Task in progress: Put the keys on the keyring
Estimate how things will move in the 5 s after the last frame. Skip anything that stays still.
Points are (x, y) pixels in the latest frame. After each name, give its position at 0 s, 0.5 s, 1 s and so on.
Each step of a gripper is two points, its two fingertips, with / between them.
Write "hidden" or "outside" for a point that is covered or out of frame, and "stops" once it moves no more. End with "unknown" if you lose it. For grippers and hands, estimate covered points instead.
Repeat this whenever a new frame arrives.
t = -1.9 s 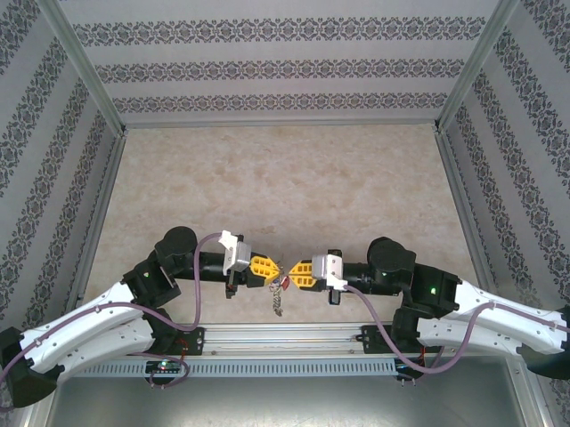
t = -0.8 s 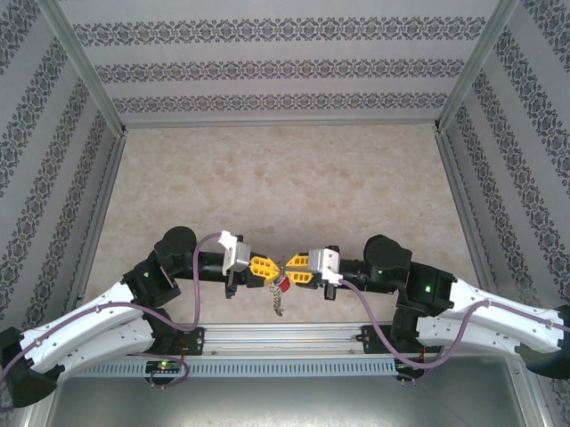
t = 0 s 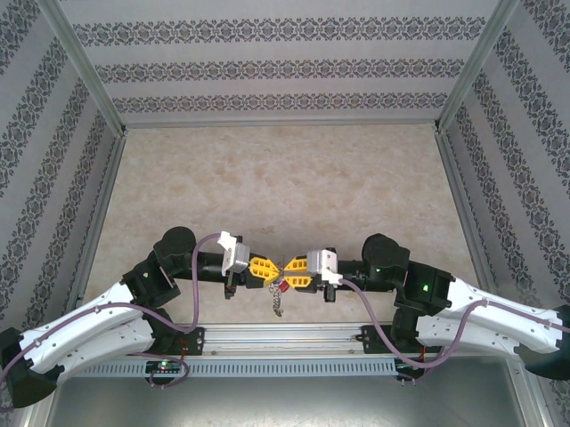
metal key holder with rings: (279, 286) (277, 285) (278, 279) (283, 272) (286, 269) (284, 276) (285, 280) (286, 285) stops
key with red tag: (283, 285) (285, 287) (286, 278) (286, 270) (290, 270) (290, 274) (289, 276) (289, 278) (289, 279) (290, 283) (291, 285)
robot's left gripper: (279, 274)/(279, 274) (279, 274)/(279, 274) (278, 267)/(278, 268) (278, 254)/(280, 265) (283, 259)/(284, 264) (282, 265)/(282, 265) (282, 273)/(282, 273) (285, 274)/(285, 275) stops
robot's right gripper: (284, 278)/(285, 271) (282, 277)/(282, 269) (283, 268)/(283, 267) (287, 256)/(287, 255) (288, 262)/(288, 261) (286, 266)/(286, 261) (289, 275)/(289, 267) (290, 282)/(289, 273) stops

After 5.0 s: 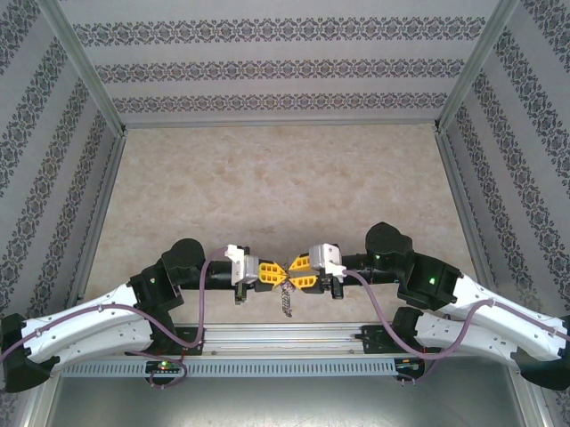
metal key holder with rings: (286, 287) (287, 284) (287, 276) (286, 272) (286, 273) (287, 276) (286, 276) (287, 278) (284, 281) stops
key with red tag: (290, 285) (292, 283) (290, 276) (291, 273) (292, 273) (291, 274) (290, 275) (289, 275) (287, 277) (289, 273) (287, 279)
robot's left gripper: (286, 276)/(286, 277) (287, 275)/(287, 275) (285, 251)/(288, 261) (286, 260)/(287, 268) (287, 260)/(288, 268) (282, 262)/(284, 270) (284, 264)/(285, 270) (283, 269)/(283, 269) (285, 270)/(285, 270) stops
robot's right gripper: (290, 281)/(290, 271) (288, 275)/(288, 274) (288, 266)/(288, 265) (288, 266)/(288, 265) (291, 266)/(291, 265) (290, 265)/(290, 264) (289, 268)/(289, 267) (288, 270)/(288, 266) (291, 273)/(291, 272) (291, 275)/(292, 267) (292, 281)/(292, 270)

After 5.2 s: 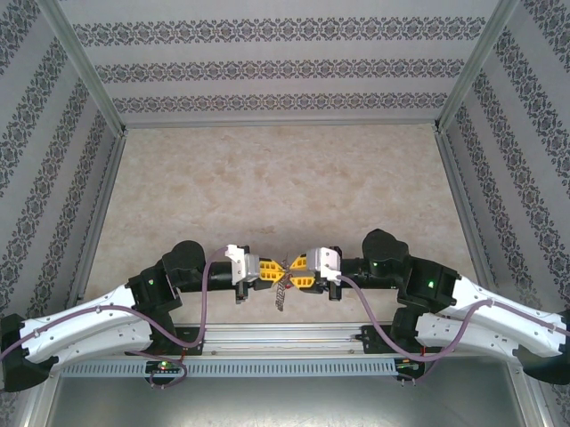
robot's left gripper: (284, 273)/(284, 273) (284, 273)/(284, 273) (283, 275)/(283, 275) (284, 275)/(284, 275) (284, 273)/(284, 274) (285, 273)/(285, 273) (277, 254)/(279, 267) (279, 257)/(281, 269) (282, 262)/(283, 270) (286, 269)/(286, 269) (284, 271)/(284, 271)
robot's right gripper: (290, 279)/(291, 269) (296, 267)/(298, 256) (287, 273)/(288, 265) (287, 279)/(287, 271) (287, 277)/(287, 270) (289, 274)/(289, 273) stops

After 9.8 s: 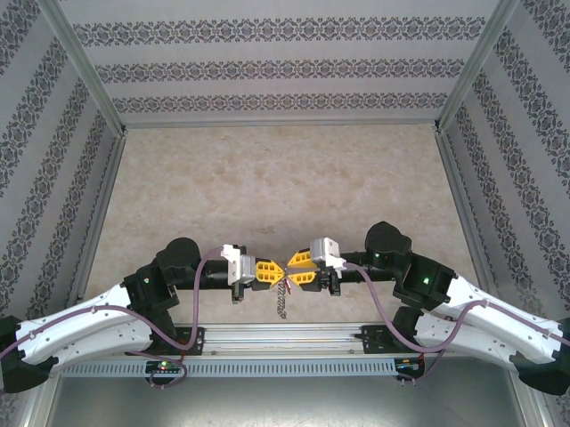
metal key holder with rings: (283, 288) (283, 286) (284, 287) (287, 270) (290, 277) (289, 278) (287, 276) (287, 279) (287, 282) (287, 286) (282, 286)
key with red tag: (288, 285) (289, 284) (289, 285) (290, 270) (295, 276) (291, 275) (292, 277) (292, 278) (292, 280) stops
robot's left gripper: (284, 275)/(284, 275) (285, 274)/(285, 274) (284, 268)/(285, 274) (282, 248)/(285, 261) (286, 254)/(289, 265) (289, 263)/(290, 266) (291, 266)/(291, 267) (288, 270)/(288, 270) (289, 271)/(289, 271) stops
robot's right gripper: (288, 277)/(288, 267) (287, 276)/(287, 274) (287, 274)/(287, 273) (291, 262)/(292, 261) (295, 266)/(295, 265) (294, 267)/(294, 266) (295, 268)/(295, 267) (296, 276)/(297, 268) (295, 280)/(295, 273) stops

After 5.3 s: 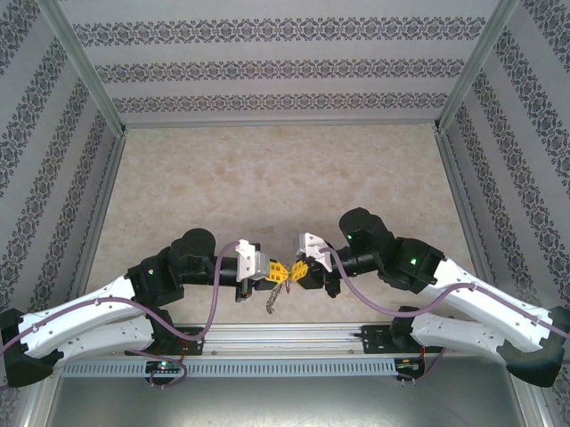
metal key holder with rings: (279, 286) (281, 287) (286, 287) (288, 286) (289, 282) (285, 276) (280, 265) stops
key with red tag: (288, 284) (288, 283) (292, 279) (294, 277) (294, 271) (287, 265) (282, 249) (287, 235) stops
robot's left gripper: (288, 277)/(288, 277) (289, 276)/(289, 276) (288, 275)/(288, 275) (289, 274)/(289, 274) (290, 271)/(290, 271) (282, 258)/(282, 258) (277, 238)/(277, 238) (278, 237)/(278, 237) (267, 215)/(283, 225) (211, 203)/(243, 215) (170, 206)/(203, 207)
robot's right gripper: (290, 278)/(290, 277) (292, 277)/(292, 276) (296, 275)/(296, 274) (297, 271)/(297, 270) (299, 257)/(299, 257) (309, 258)/(328, 228) (317, 243)/(343, 216) (321, 235)/(349, 211) (326, 234)/(355, 213) (358, 217)/(391, 211) (369, 208)/(400, 209)

